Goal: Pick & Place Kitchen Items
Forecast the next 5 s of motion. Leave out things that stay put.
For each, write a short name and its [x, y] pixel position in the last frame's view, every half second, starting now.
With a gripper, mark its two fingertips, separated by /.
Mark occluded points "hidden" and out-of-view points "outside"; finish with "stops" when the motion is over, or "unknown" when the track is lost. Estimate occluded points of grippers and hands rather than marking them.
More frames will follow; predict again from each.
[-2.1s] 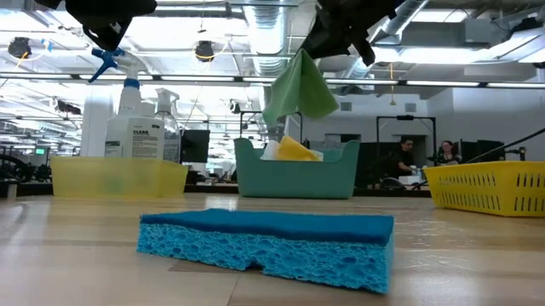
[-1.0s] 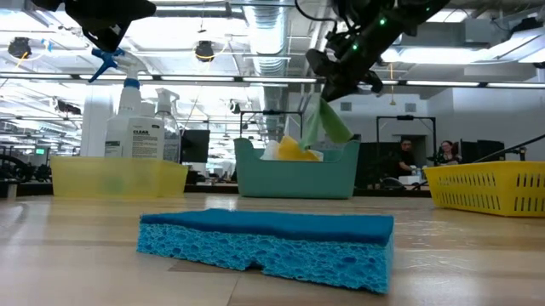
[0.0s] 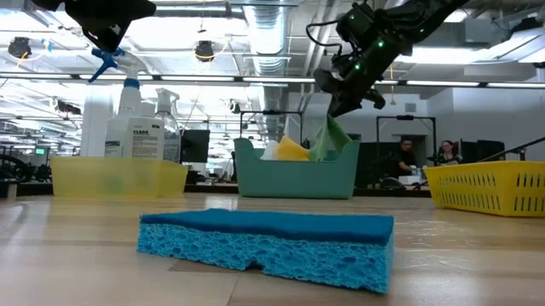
green cloth: [329, 144] [327, 152] [322, 165] [319, 167] stops
robot's right gripper: [328, 116]/[328, 116] [332, 125]/[332, 125] [318, 155]/[318, 155] [312, 154]/[312, 154] [306, 153]/[317, 153] [303, 120]/[317, 123] [303, 79]/[313, 84] outside/[349, 22] [338, 55]/[351, 74] [319, 58]/[333, 80] [311, 2]/[301, 62]

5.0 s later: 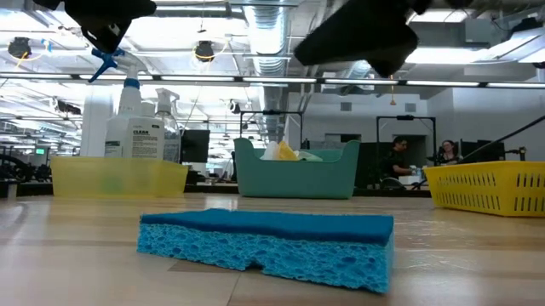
blue sponge: [271, 244] [271, 244] [271, 244] [271, 244] [271, 244] [271, 244] [271, 244] [271, 244] [265, 244] [252, 234] [271, 225]
robot's right gripper: [311, 2]/[301, 62] [292, 103]/[291, 142] [289, 115]/[294, 152] [291, 137]/[302, 168] [291, 144]/[301, 175] [278, 208]/[292, 228] [276, 208]/[291, 227] [290, 220]/[294, 226] [283, 217]/[283, 217] [275, 213]/[275, 213] [288, 205]/[288, 205]

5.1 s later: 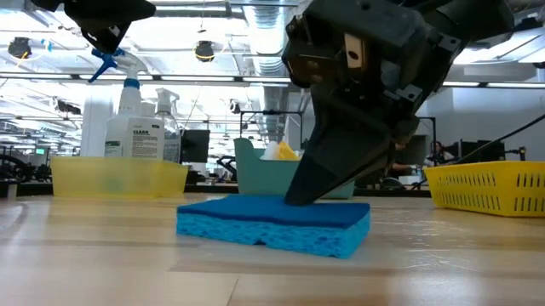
blue sponge: [275, 224] [279, 203] [325, 115] [307, 109] [274, 116] [298, 93] [337, 71] [384, 69] [436, 78] [473, 79] [471, 73]
robot's left gripper: [152, 11]/outside [152, 12]/outside [152, 12]/outside [158, 31]/[146, 13] [159, 41]/[148, 26] [150, 60]/[142, 50] [164, 65]/[164, 65] [154, 58]/[154, 58] [142, 64]/[142, 63] [137, 73]/[137, 72] [143, 89]/[142, 89]
robot's right gripper: [292, 204]/[292, 204] [295, 175]/[295, 175] [334, 97]/[334, 97] [327, 92]/[327, 92] [277, 96]/[277, 96] [317, 92]/[317, 92] [349, 67]/[349, 67] [394, 62]/[394, 62] [451, 70]/[451, 70] [485, 72]/[485, 72] [481, 68]/[481, 68]

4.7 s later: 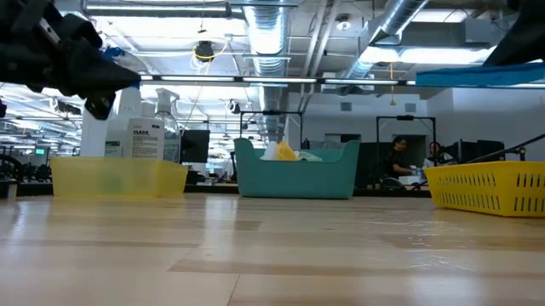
blue sponge: [482, 76] [464, 71] [475, 86] [468, 94] [460, 102] [453, 111] [447, 123] [441, 135] [447, 136] [446, 143] [437, 144]
robot's left gripper: [139, 83]/[139, 83] [143, 95]/[143, 95] [143, 103]/[143, 103] stops
robot's right gripper: [487, 69]/[487, 69] [472, 65]/[472, 65] [480, 82]/[480, 82] [490, 109]/[490, 109] [480, 111]/[480, 111] [457, 106]/[457, 106] [443, 115]/[443, 115] [445, 138]/[445, 138] [464, 135]/[464, 135] [458, 145]/[458, 145] [448, 143]/[448, 143]

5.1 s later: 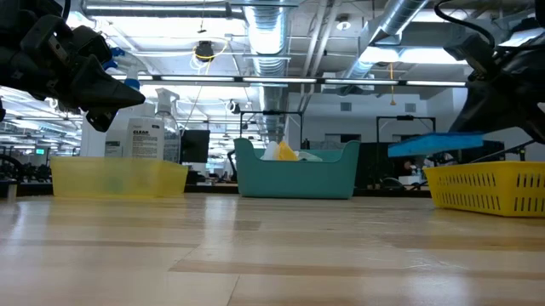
blue sponge: [435, 144] [439, 146] [443, 144] [445, 142] [430, 133] [404, 123] [394, 123] [396, 123] [408, 122] [449, 105] [456, 107]
robot's right gripper: [447, 142]/[447, 142] [450, 144]/[450, 144] [454, 141]/[454, 141] [456, 139]/[456, 139] [441, 133]/[441, 133] [415, 121]/[415, 121] [399, 117]/[399, 117] [403, 139]/[403, 139] [410, 120]/[410, 120] [440, 82]/[440, 82] [452, 112]/[452, 112]

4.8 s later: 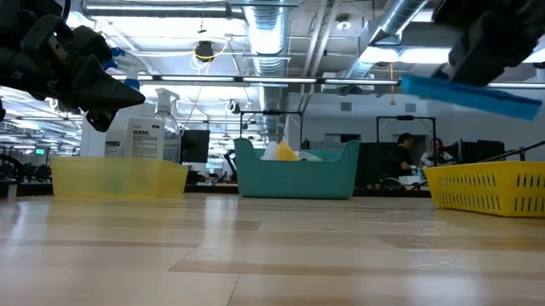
blue sponge: [471, 96] [440, 120] [437, 126] [436, 130] [435, 134] [452, 137] [468, 140] [468, 136] [468, 133] [449, 115] [419, 100]
robot's right gripper: [452, 88]/[452, 88] [440, 115]/[440, 115] [440, 126]/[440, 126] [428, 123]/[428, 123] [443, 131]/[443, 131] [467, 133]/[467, 133] [477, 136]/[477, 136] [481, 133]/[481, 133] [478, 131]/[478, 131] [461, 115]/[461, 115] [428, 81]/[428, 81]

